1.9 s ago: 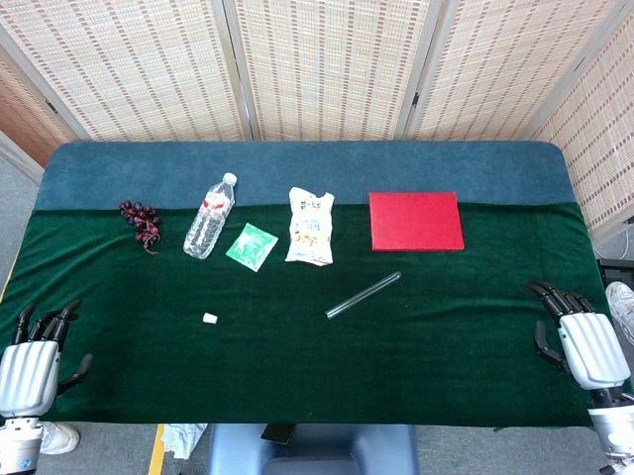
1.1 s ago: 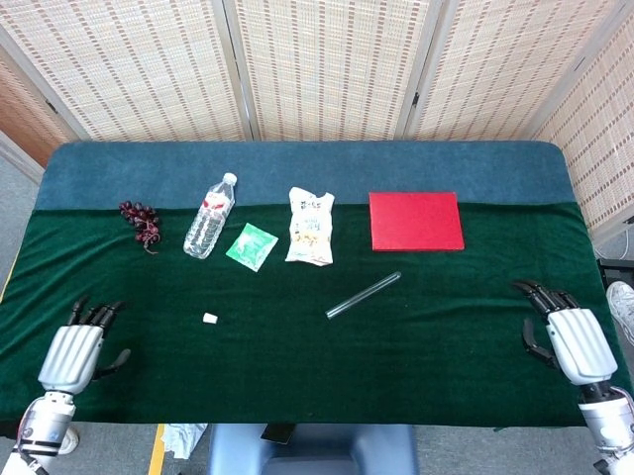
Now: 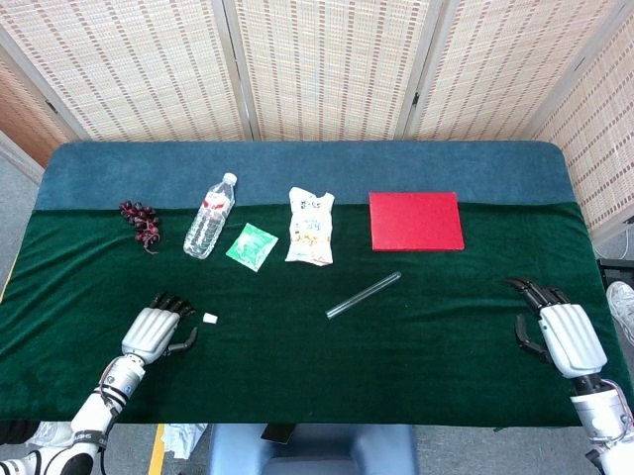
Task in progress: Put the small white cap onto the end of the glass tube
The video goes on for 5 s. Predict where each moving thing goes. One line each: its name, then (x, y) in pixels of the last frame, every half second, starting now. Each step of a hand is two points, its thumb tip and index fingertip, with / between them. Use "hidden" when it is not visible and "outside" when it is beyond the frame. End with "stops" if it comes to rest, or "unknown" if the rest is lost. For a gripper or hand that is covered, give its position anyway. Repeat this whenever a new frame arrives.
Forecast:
left robot hand: (195, 329)/(195, 311) (200, 328)/(199, 312) (211, 331)/(209, 317) (218, 331)/(216, 317) (205, 326)/(203, 304) (191, 327)/(188, 301) (196, 332)/(187, 302) stops
right robot hand: (520, 316)/(505, 280) (524, 316)/(509, 281) (528, 316)/(514, 280) (530, 316)/(516, 281) (502, 308)/(486, 274) (436, 287)/(413, 263) (385, 302)/(366, 275) (377, 306)/(355, 278) (372, 302)/(353, 277) (369, 298)/(355, 280) (369, 294)/(356, 276)

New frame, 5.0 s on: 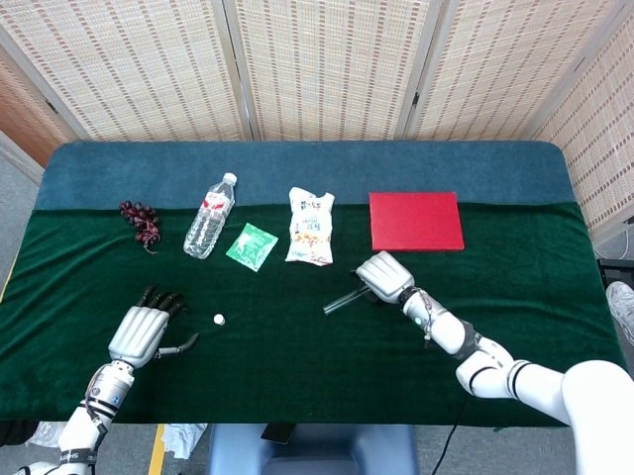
small white cap: (219, 320) (219, 320) (219, 320) (219, 320) (219, 320) (219, 320) (219, 319) (219, 317) (209, 291) (213, 284) (239, 283)
clear glass tube: (362, 292) (389, 280) (401, 282) (407, 283) (411, 283) (412, 283) (414, 284) (413, 284) (380, 284) (332, 289) (320, 290)
left robot hand: (197, 334)/(183, 306) (219, 333)/(208, 300) (235, 330)/(226, 296) (218, 326)/(220, 306) (218, 326)/(222, 308) (219, 325)/(223, 308) (219, 324)/(223, 308) (219, 323)/(224, 307) (205, 297)/(209, 281) (208, 291)/(211, 275) (234, 291)/(238, 275)
right robot hand: (368, 295)/(354, 276) (394, 284)/(387, 268) (406, 286)/(400, 269) (411, 287)/(405, 271) (415, 287)/(409, 271) (416, 287)/(411, 271) (418, 288)/(413, 272) (417, 288)/(412, 272) (381, 290)/(377, 274) (328, 295)/(324, 281) (313, 295)/(310, 282)

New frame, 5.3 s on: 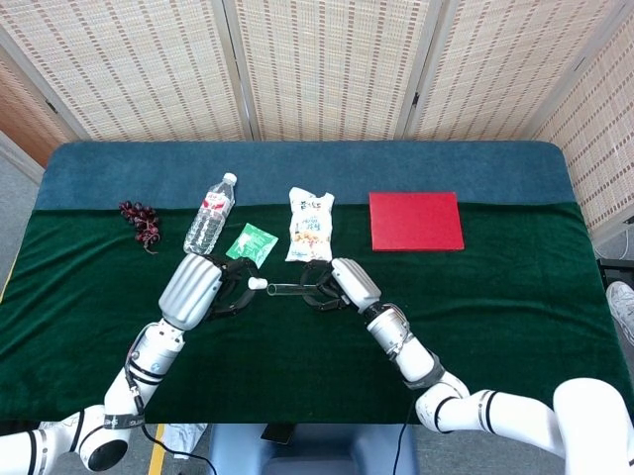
small white cap: (258, 283) (259, 283) (260, 284) (261, 284) (261, 285) (260, 284) (260, 285) (261, 286) (262, 286) (281, 299) (286, 314)
clear glass tube: (313, 290) (314, 288) (312, 287) (310, 287) (309, 287) (307, 287) (305, 287) (303, 286) (305, 287) (320, 293) (322, 304)
left robot hand: (253, 291)/(257, 275) (254, 291)/(258, 275) (255, 291)/(259, 275) (255, 291)/(259, 275) (255, 292)/(259, 276) (255, 291)/(259, 275) (257, 292)/(261, 276) (258, 293)/(263, 277) (253, 293)/(262, 263) (235, 297)/(243, 243) (226, 300)/(233, 242)
right robot hand: (305, 296)/(302, 282) (304, 294)/(302, 280) (302, 294)/(300, 279) (300, 294)/(297, 279) (298, 293)/(295, 279) (295, 293)/(292, 279) (291, 293)/(288, 279) (286, 293)/(283, 279) (290, 293)/(287, 279) (313, 299)/(310, 285) (319, 309)/(316, 295)

